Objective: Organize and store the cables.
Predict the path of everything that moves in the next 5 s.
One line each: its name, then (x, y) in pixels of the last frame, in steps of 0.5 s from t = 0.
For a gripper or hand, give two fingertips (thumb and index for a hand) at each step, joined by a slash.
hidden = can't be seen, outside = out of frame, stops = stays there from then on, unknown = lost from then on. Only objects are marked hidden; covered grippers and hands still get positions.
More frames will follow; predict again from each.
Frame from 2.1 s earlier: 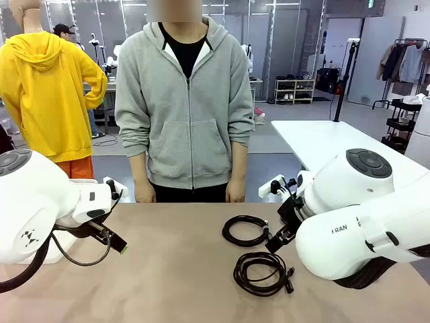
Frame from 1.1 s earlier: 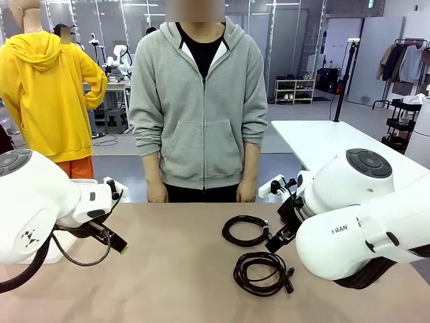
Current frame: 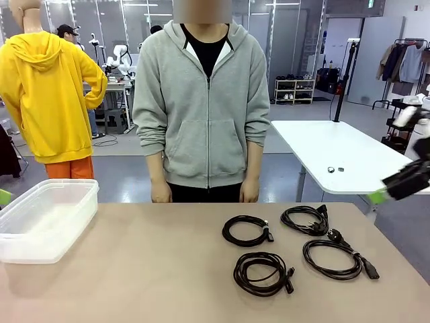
coiled black power cable: (305, 221) (305, 221) (305, 221) (301, 218) (282, 189) (261, 147) (261, 132) (281, 123) (291, 116) (293, 118) (300, 121)
hand on the left: (171, 201)/(167, 209) (180, 201)/(175, 208) (190, 199)/(186, 205) (194, 198)/(190, 203) (205, 194)/(202, 201) (235, 167)/(238, 176) (266, 130)/(276, 139) (291, 119)/(298, 123) (305, 108)/(311, 114) (309, 109)/(315, 116) (307, 115)/(314, 120)
hand on the right: (241, 200)/(245, 206) (253, 196)/(258, 201) (286, 188)/(293, 194) (311, 215)/(324, 221) (295, 184)/(303, 189) (271, 142)/(279, 147) (268, 127)/(276, 131) (288, 116)/(295, 118) (300, 105)/(307, 108) (303, 105)/(311, 109) (307, 111)/(315, 116)
robot's left gripper: (13, 204)/(2, 189) outside outside stops
robot's right gripper: (378, 185)/(366, 198) (428, 192)/(416, 203) (423, 191)/(410, 202) (424, 191)/(411, 201) (424, 190)/(411, 201) (424, 190)/(411, 201) (422, 204)/(393, 212) (407, 226)/(375, 234) (382, 247)/(352, 251) (375, 250)/(346, 254) (362, 256)/(350, 257)

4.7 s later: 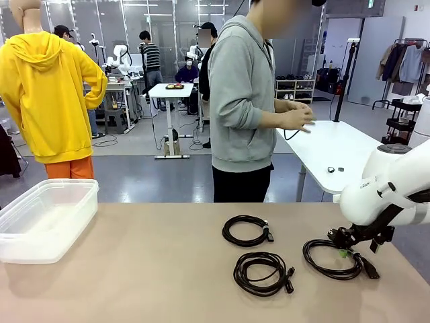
coiled black power cable: (338, 257) (338, 257) (340, 250) (341, 243) (315, 222) (253, 219) (197, 229) (185, 243) (184, 259) (183, 269) (183, 270)
coiled black power cable: (294, 121) (304, 120) (297, 123) (290, 126) (289, 124) hidden hidden hidden hidden (284, 127) (286, 122)
hand on the left: (309, 112)/(316, 119) (306, 116)/(313, 120) (305, 121)/(310, 126) (305, 125)/(308, 131) (306, 119)/(307, 127) outside outside outside outside (296, 124)/(298, 132) (295, 126)/(298, 133)
hand on the right: (304, 107)/(311, 112) (308, 114)/(318, 118) (305, 115)/(312, 120) (301, 116)/(306, 121) (303, 112)/(309, 119) outside outside outside outside (296, 120)/(302, 123) (293, 116)/(300, 118)
robot's right gripper: (372, 252)/(344, 255) (360, 256)/(352, 257) (359, 255)/(352, 255) (361, 237)/(355, 237) (345, 216)/(339, 216) (279, 209)/(273, 208) (218, 221)/(212, 219) (200, 244)/(195, 242) (201, 262)/(196, 261) (208, 258)/(194, 254) (231, 244)/(201, 238)

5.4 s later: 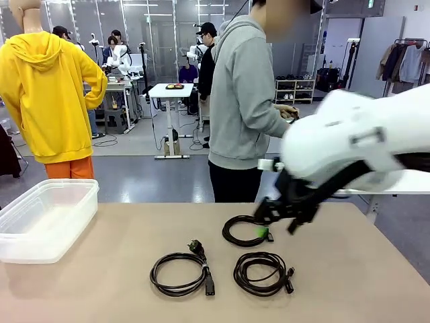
coiled black power cable: (288, 118) (287, 120) (282, 124) (275, 126) (270, 130) (265, 130) (269, 127) (271, 127) (273, 128) (276, 129) (281, 129)
hand on the left: (294, 127)/(298, 135) (310, 117)/(316, 120) (301, 110)/(308, 112) (292, 113)/(296, 116) (283, 118)/(288, 121) (280, 118)/(286, 122) (283, 119)/(289, 123) (285, 119)/(292, 123) (288, 117)/(295, 122) (291, 116)/(296, 122) (293, 114)/(297, 120)
hand on the right: (291, 113)/(298, 114) (293, 110)/(300, 110) (290, 106)/(297, 106) (282, 108)/(288, 107) (279, 114)/(285, 112) (277, 116)/(285, 116) (282, 116)/(289, 118) (284, 116)/(291, 119) (285, 114)/(293, 118) (287, 112)/(294, 116) (289, 108)/(297, 112)
robot's left gripper: outside outside outside outside (38, 177)/(22, 168) (135, 188)/(112, 176) (168, 207)/(142, 193) (169, 205)/(144, 192) (185, 211)/(158, 201) (212, 223)/(178, 223) (224, 236)/(192, 241)
robot's right gripper: (283, 234)/(252, 234) (379, 226)/(360, 229) outside outside stops

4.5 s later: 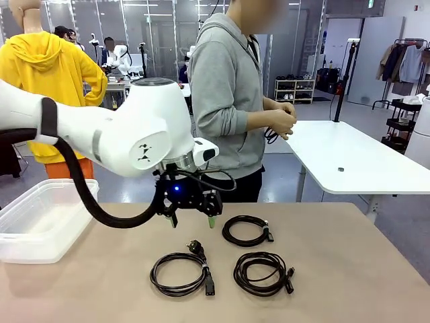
coiled black power cable: (183, 271) (183, 271) (183, 271) (183, 271) (183, 271) (183, 271) (181, 273) (166, 247) (142, 233) (117, 223) (91, 213)
coiled black power cable: (276, 129) (281, 129) (285, 128) (288, 126) (286, 125) (284, 126) (282, 125) (281, 131) (279, 140) (276, 150) (273, 160)
hand on the left: (291, 116)/(296, 122) (293, 114)/(297, 120) (295, 108)/(300, 115) (298, 102)/(304, 110) (297, 102)/(304, 110) (296, 104)/(303, 113) (296, 103)/(302, 110) (293, 113)/(297, 120) (285, 126)/(290, 134) (276, 141)/(281, 148) (267, 155)/(273, 163)
hand on the right: (287, 112)/(294, 116) (289, 108)/(297, 112) (291, 104)/(299, 107) (293, 101)/(301, 104) (292, 101)/(300, 104) (292, 101)/(299, 104) (290, 103)/(298, 104) (287, 109)/(296, 109) (282, 122)/(291, 123) (276, 138)/(284, 140) (271, 154)/(278, 157)
robot's left gripper: (212, 223)/(178, 223) (224, 236)/(192, 241) (227, 249)/(197, 256) (224, 256)/(194, 263) (221, 262)/(194, 268) (211, 267)/(199, 270) (206, 267)/(203, 268) (197, 247)/(191, 247) (189, 222)/(182, 221) (186, 223)/(180, 222) (145, 212)/(139, 210)

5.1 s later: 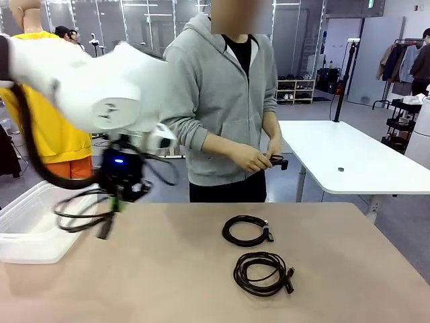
coiled black power cable: (86, 211) (5, 196) (3, 199) (16, 196) (24, 203) (32, 210) (38, 216) (46, 225) stops
coiled black power cable: (272, 161) (296, 177) (335, 238) (343, 256) stops
thin coiled black cable: (263, 274) (263, 274) (263, 274) (263, 274) (263, 274) (263, 274) (263, 274) (263, 274) (259, 270) (240, 220) (237, 161)
hand on the left: (265, 157)/(271, 166) (261, 173)/(259, 184) (208, 182)/(204, 190) (208, 181)/(207, 188) (211, 193)/(208, 201) (214, 206)/(209, 213) (251, 197)/(246, 205) (237, 244)/(231, 257) (256, 252)/(247, 263) (237, 202)/(229, 213) (232, 144)/(228, 156)
hand on the right: (269, 157)/(277, 161) (298, 174)/(307, 176) (327, 223)/(335, 227) (318, 225)/(341, 229) (293, 196)/(305, 201) (268, 166)/(269, 172) (277, 193)/(280, 198) (284, 185)/(285, 191) (275, 181)/(277, 187) (268, 182)/(269, 190) (260, 170)/(256, 180)
robot's left gripper: (127, 209)/(121, 207) (37, 190)/(31, 187) (27, 191)/(21, 189) (48, 194)/(43, 192) (48, 195)/(43, 193) (59, 204)/(54, 203) (70, 212)/(53, 209) (72, 208)/(51, 204) (73, 209)/(47, 205) stops

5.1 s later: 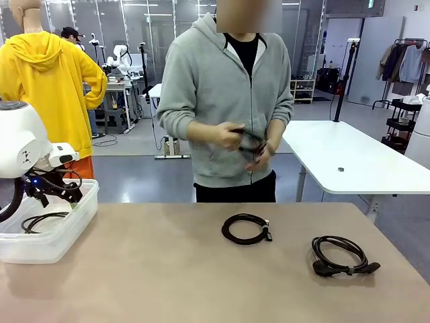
thin coiled black cable: (249, 143) (295, 127) (304, 129) (304, 128) (302, 127) (301, 125) (299, 123) (297, 124) (300, 133) (320, 124) (332, 122)
hand on the left: (243, 127)/(240, 138) (283, 125)/(286, 133) (302, 128)/(309, 137) (308, 127)/(314, 135) (309, 124)/(311, 132) (309, 122)/(311, 129) (310, 117)/(311, 123) (313, 105)/(316, 111) (321, 127)/(323, 132) (335, 167)/(341, 170) (325, 142)/(326, 148)
hand on the right: (259, 157)/(250, 168) (297, 127)/(304, 134) (309, 125)/(318, 131) (311, 124)/(319, 128) (311, 124)/(318, 129) (311, 122)/(318, 128) (309, 116)/(315, 123) (310, 104)/(316, 109) (304, 122)/(311, 122) (315, 118)/(321, 118) (322, 120)/(334, 116)
robot's left gripper: (73, 209)/(47, 205) (70, 196)/(46, 191) (66, 207)/(49, 197) (53, 212)/(45, 197) stops
robot's right gripper: outside outside outside outside outside (407, 225)/(418, 252) (367, 227)/(381, 254) (353, 249)/(364, 276) (351, 261)/(360, 288) (349, 275)/(352, 282) (348, 271)/(350, 277)

